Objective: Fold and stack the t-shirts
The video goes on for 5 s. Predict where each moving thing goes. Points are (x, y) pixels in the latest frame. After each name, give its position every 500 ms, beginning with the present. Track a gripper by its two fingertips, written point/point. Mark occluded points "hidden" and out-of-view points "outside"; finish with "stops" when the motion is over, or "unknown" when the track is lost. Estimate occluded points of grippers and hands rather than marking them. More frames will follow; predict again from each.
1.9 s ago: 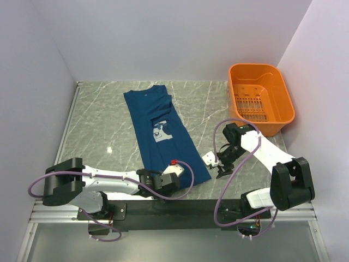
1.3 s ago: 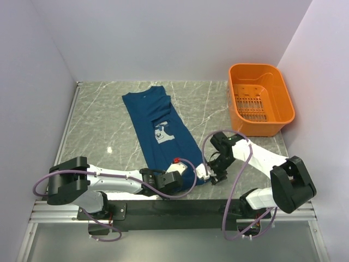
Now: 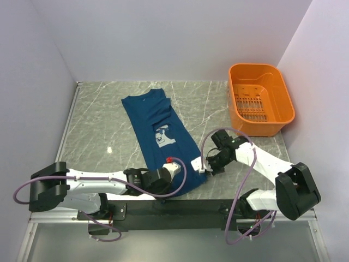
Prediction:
dark blue t-shirt: (162, 142) (162, 135) (161, 129) (160, 125) (159, 123) (158, 122) stops
robot's left gripper: (168, 196)/(168, 196) (167, 174)/(167, 174) (152, 141)/(152, 141) (144, 124)/(144, 124) (142, 123)/(142, 123) (142, 119)/(142, 119) (141, 118)/(141, 118) (127, 110)/(138, 108) (133, 136)/(141, 132) (144, 149)/(151, 145) (143, 150)/(150, 146)
robot's right gripper: (206, 175)/(206, 175) (196, 158)/(196, 158) (183, 134)/(183, 134) (173, 117)/(173, 117) (173, 114)/(173, 114) (172, 111)/(172, 111) (172, 109)/(172, 109) (172, 104)/(178, 101) (185, 127)/(190, 124) (186, 135)/(191, 132) (186, 135)/(190, 133)

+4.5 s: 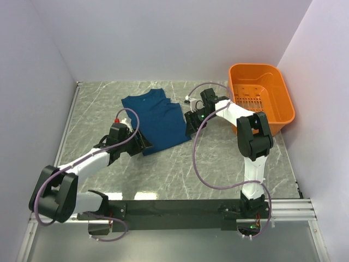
dark blue t-shirt: (157, 121) (157, 121) (157, 121) (157, 122) (160, 130) (162, 137) (163, 140) stops
robot's left gripper: (144, 149)/(152, 145) (142, 150)/(149, 146) (142, 151)/(150, 147) (145, 150)/(150, 148) (148, 152)/(148, 152) (151, 171)/(151, 171) (148, 159)/(155, 157) (157, 175)/(167, 179) (155, 175)/(165, 179) (156, 175)/(165, 178) (166, 176)/(167, 176)
robot's right gripper: (186, 135)/(191, 132) (186, 135)/(190, 133) (186, 135)/(190, 133) (187, 137)/(192, 135) (190, 137)/(190, 137) (200, 152)/(200, 152) (204, 153)/(207, 147) (206, 166)/(200, 154) (202, 164)/(196, 153) (200, 164)/(196, 155) (198, 156)/(198, 156)

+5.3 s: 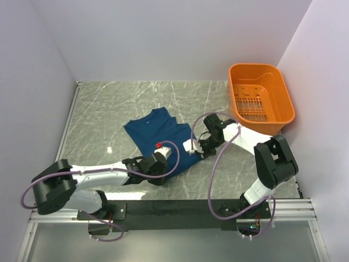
dark blue t-shirt: (163, 142) (160, 136) (156, 131) (152, 127) (151, 125) (151, 121) stops
robot's left gripper: (165, 181)/(165, 181) (156, 158)/(156, 158) (134, 128)/(134, 128) (128, 129)/(128, 129) (129, 121)/(129, 121) (130, 113)/(130, 113) (124, 105)/(134, 101) (123, 107)/(134, 103) (129, 128)/(139, 124) (129, 130)/(140, 126) (131, 133)/(142, 129)
robot's right gripper: (200, 157)/(200, 157) (186, 129)/(186, 129) (159, 104)/(159, 104) (153, 106)/(153, 106) (156, 102)/(156, 102) (161, 101)/(161, 101) (163, 99)/(171, 94) (175, 102)/(178, 101) (181, 121)/(184, 120) (177, 124)/(178, 123) (175, 123)/(180, 121)

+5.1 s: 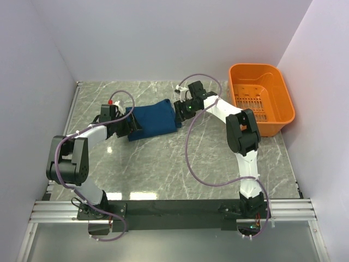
robot's left gripper: (131, 133)/(142, 128) (131, 133)/(142, 129) (133, 133)/(144, 129) (133, 133)/(144, 129) (134, 133)/(145, 129) (134, 133)/(145, 129) (134, 132)/(145, 129) (134, 133)/(145, 129) (133, 118)/(144, 115) (137, 114)/(146, 109) (133, 114)/(142, 107)
robot's right gripper: (175, 123)/(181, 120) (177, 123)/(182, 120) (173, 125)/(175, 125) (171, 123)/(171, 123) (168, 126)/(168, 126) (178, 119)/(182, 118) (161, 115)/(161, 115) (172, 120)/(172, 120) (172, 116)/(172, 116) (164, 104)/(164, 104) (167, 102)/(167, 102)

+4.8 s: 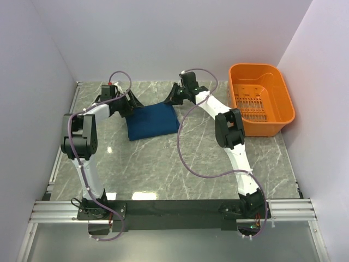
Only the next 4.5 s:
dark blue t-shirt: (153, 120) (153, 120) (153, 120) (153, 120) (152, 119) (142, 117) (113, 114) (102, 112) stops
robot's left gripper: (134, 112)/(143, 106) (134, 113)/(142, 106) (132, 107)/(141, 101) (123, 128)/(134, 122) (133, 134)/(140, 130) (124, 128)/(124, 128) (87, 125)/(87, 125) (72, 121)/(84, 114) (83, 115)/(98, 108) (94, 124)/(109, 119)
robot's right gripper: (164, 103)/(164, 103) (169, 106)/(169, 106) (168, 104)/(171, 105) (180, 109)/(184, 106) (192, 123)/(196, 120) (198, 121)/(201, 118) (197, 122)/(201, 120) (199, 124)/(203, 121) (224, 107)/(242, 100) (251, 102)/(271, 106)

